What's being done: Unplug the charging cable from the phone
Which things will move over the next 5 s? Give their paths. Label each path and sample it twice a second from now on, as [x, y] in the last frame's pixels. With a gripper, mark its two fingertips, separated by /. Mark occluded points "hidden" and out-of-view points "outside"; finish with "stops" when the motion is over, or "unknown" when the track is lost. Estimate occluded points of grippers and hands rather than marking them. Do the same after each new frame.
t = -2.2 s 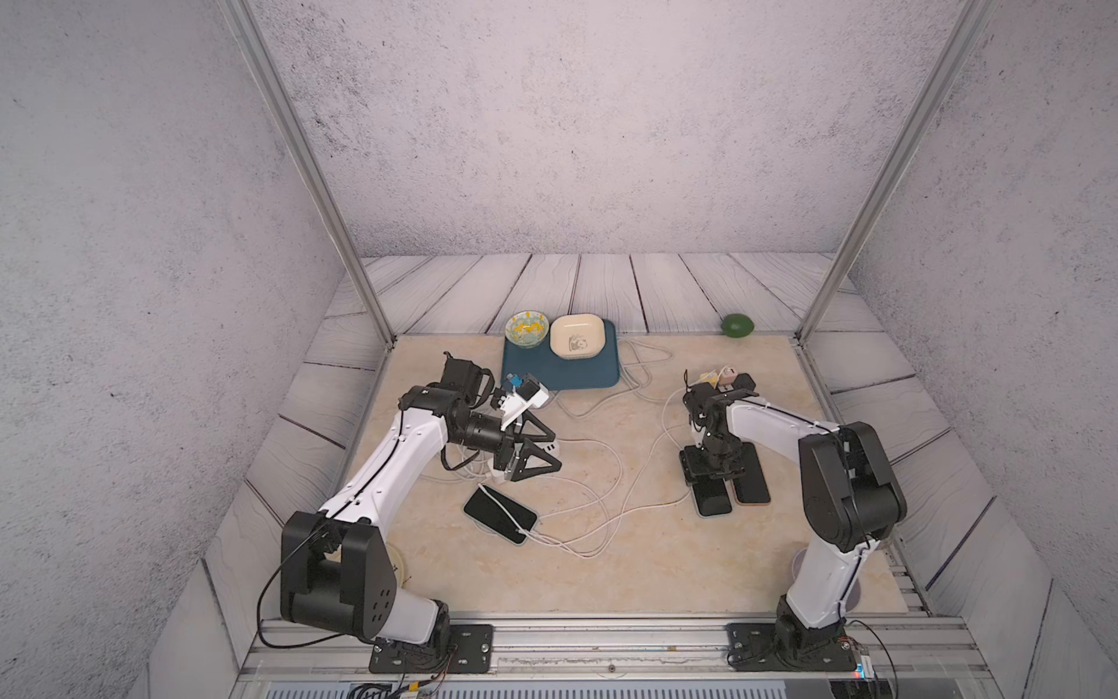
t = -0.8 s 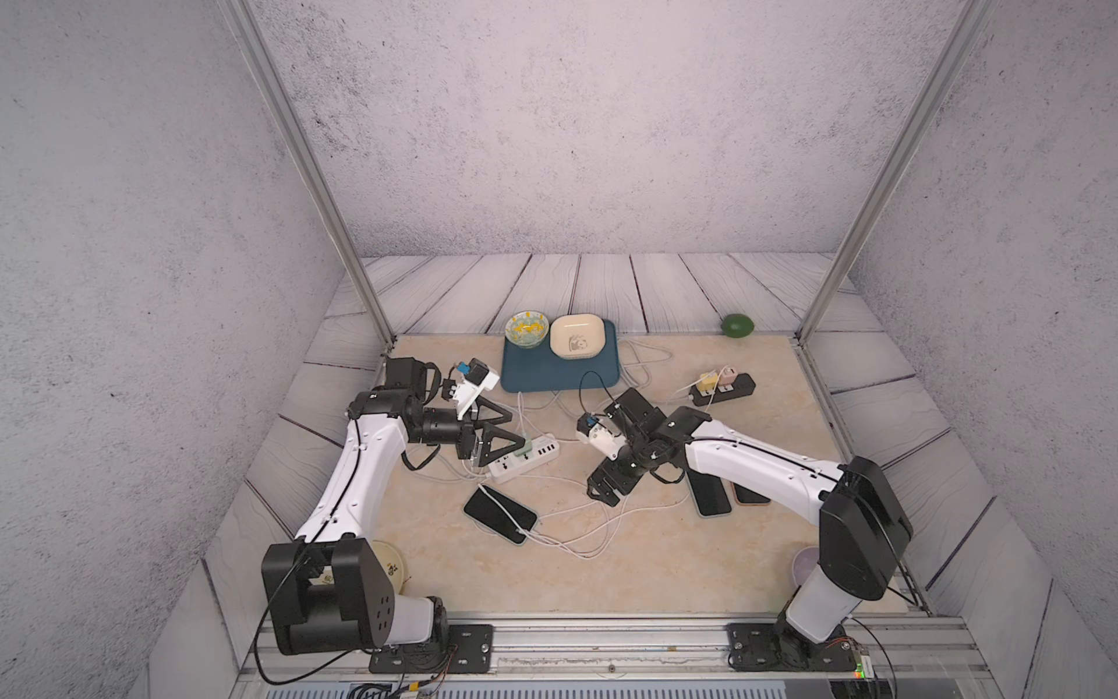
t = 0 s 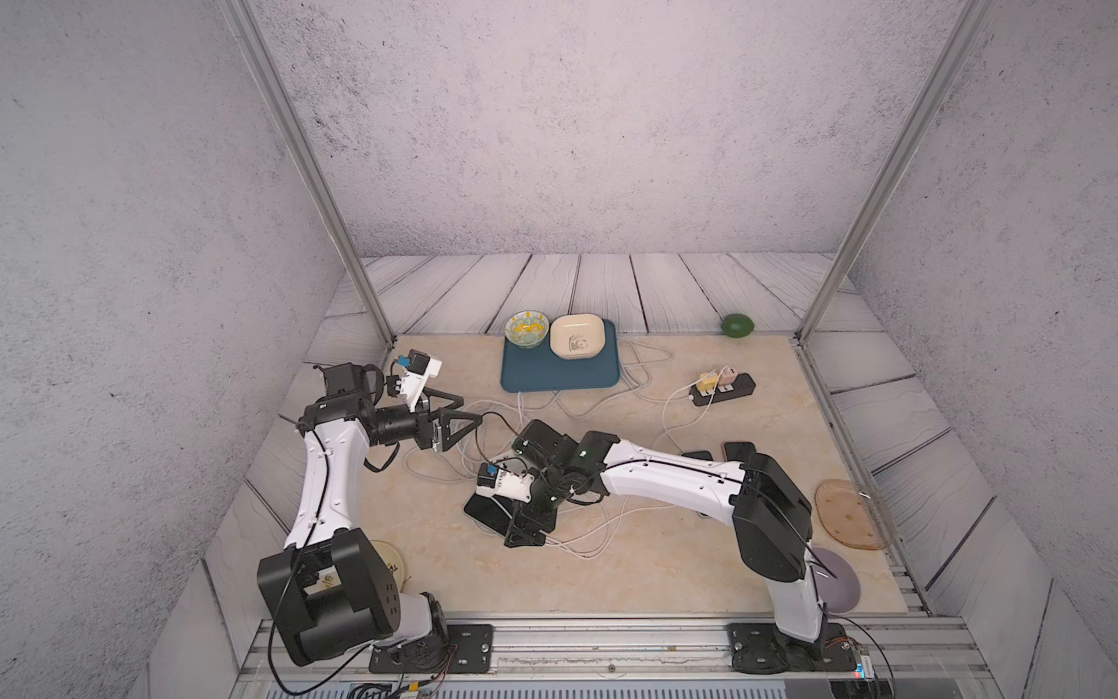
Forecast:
black phone in pale case: [500, 512] [500, 512] [500, 512] [500, 512] [500, 512] [500, 512] [500, 512] [500, 511] [503, 507] [520, 475] [536, 440]
robot's right gripper: [507, 546]/[515, 508] [488, 561]/[494, 526] [489, 565]/[498, 525] [495, 555]/[508, 512] [501, 547]/[516, 505] [502, 544]/[517, 501] [505, 543]/[520, 502] [507, 538]/[519, 503] [510, 534]/[523, 503] [510, 497]/[528, 477] [534, 455]/[549, 449]

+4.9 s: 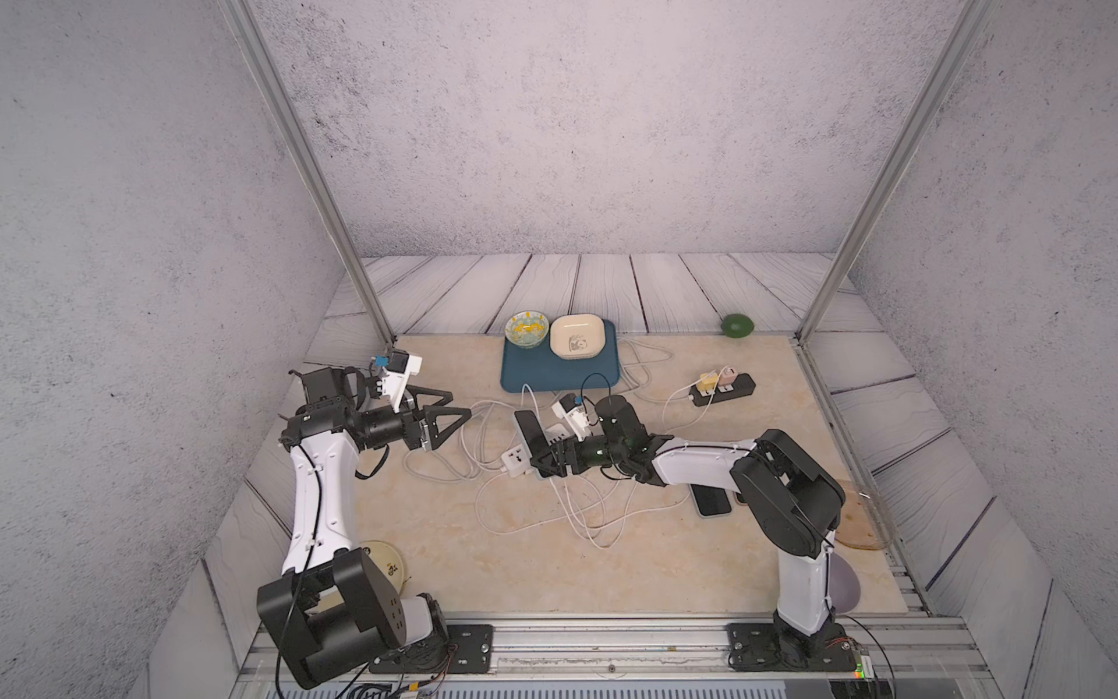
black phone in pale case: [536, 442] [535, 433] [533, 423] [529, 421] [523, 423] [517, 426] [514, 425] [508, 432] stops
white charging cable: [583, 509] [580, 508] [576, 507] [573, 508] [569, 509] [565, 510] stops
robot's left gripper: [452, 395]/[470, 412] [462, 400]/[471, 410] [487, 406]/[489, 422] [503, 407]/[504, 431] [506, 408]/[507, 433] [513, 411]/[513, 438] stops
robot's right gripper: [531, 462]/[547, 455] [535, 444]/[544, 436] [538, 442]/[542, 431] [539, 446]/[539, 433] [528, 451]/[530, 433] [521, 452]/[524, 434] [515, 454]/[517, 436] [510, 461]/[512, 442] [511, 461]/[512, 442] [522, 477]/[524, 452] [526, 490]/[528, 474]

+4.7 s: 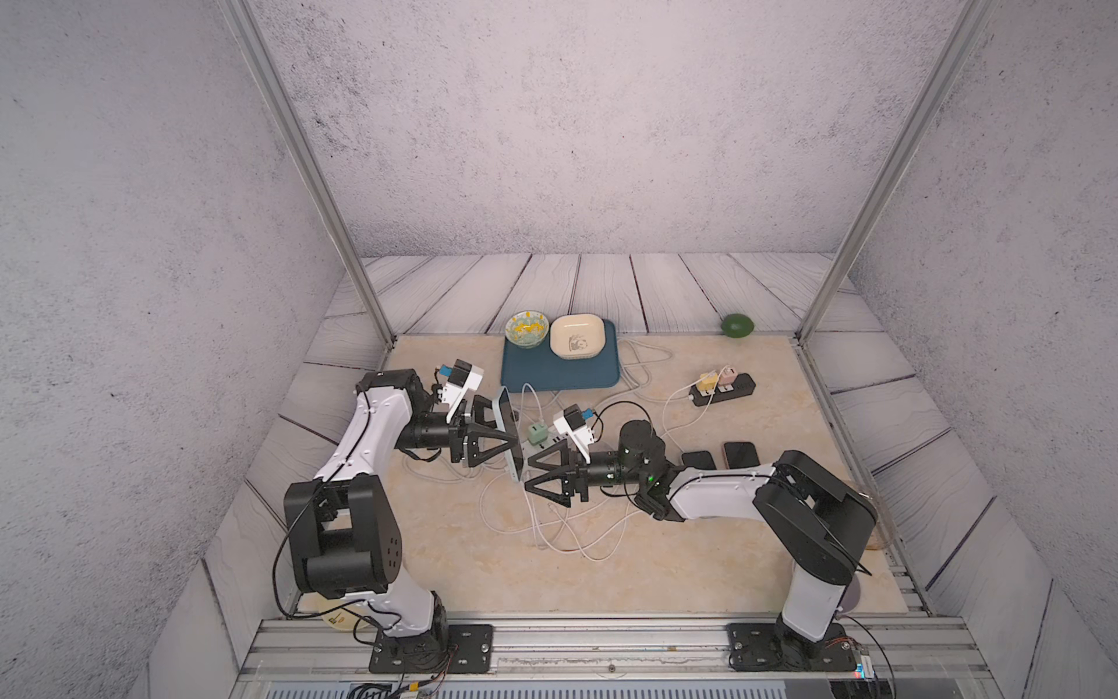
robot's right gripper: [526, 486]/[529, 463] [524, 496]/[526, 482] [521, 497]/[522, 496] [518, 500]/[518, 499] [514, 509]/[514, 508] [519, 488]/[523, 474] [526, 484]/[533, 461] [517, 478]/[526, 450] [502, 473]/[513, 443] [500, 472]/[508, 448] [503, 478]/[510, 455]

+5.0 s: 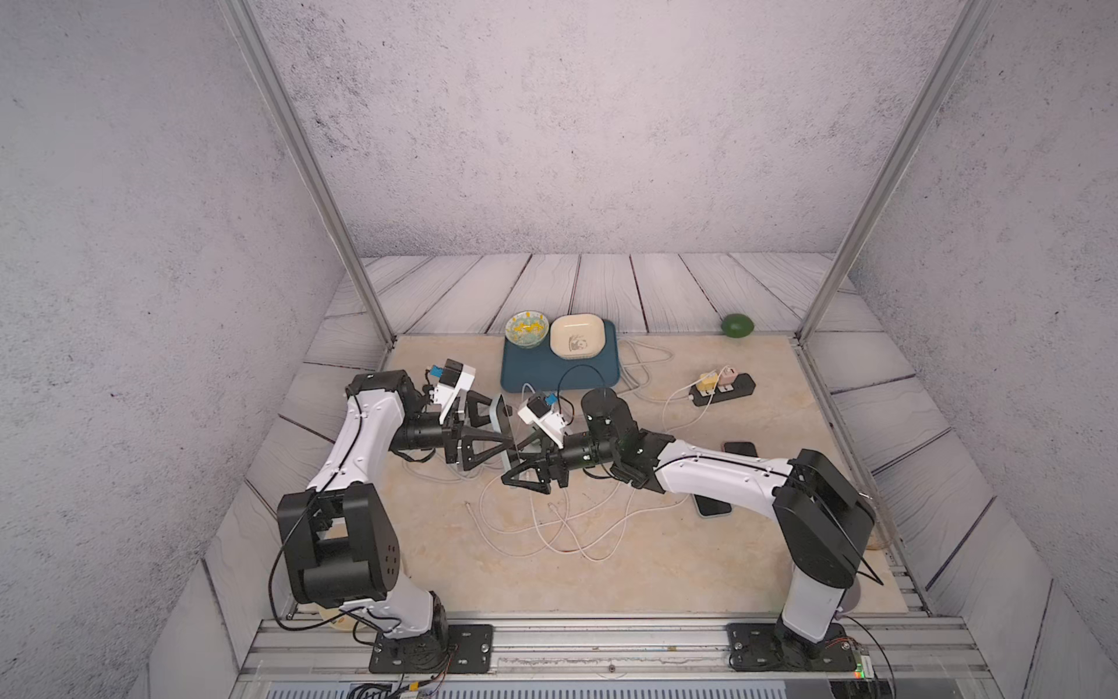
black phone in pale case: [505, 440] [521, 447] [560, 457] [599, 467] [635, 477] [657, 486] stops
robot's left gripper: [511, 411]/[511, 441] [502, 407]/[504, 437] [495, 405]/[499, 437] [491, 404]/[495, 439] [490, 409]/[495, 443] [480, 417]/[497, 441] [469, 415]/[493, 430] [463, 413]/[490, 422] [458, 419]/[488, 426] [441, 431]/[477, 431] [430, 439]/[470, 439]
robot's right gripper: [503, 478]/[510, 455] [518, 485]/[527, 461] [547, 492]/[563, 469] [591, 500]/[616, 481] [638, 505]/[671, 491] [653, 511]/[687, 502] [650, 519]/[683, 511] [646, 518]/[689, 508] [662, 463]/[707, 459] [734, 429]/[780, 437] [745, 435]/[790, 443]

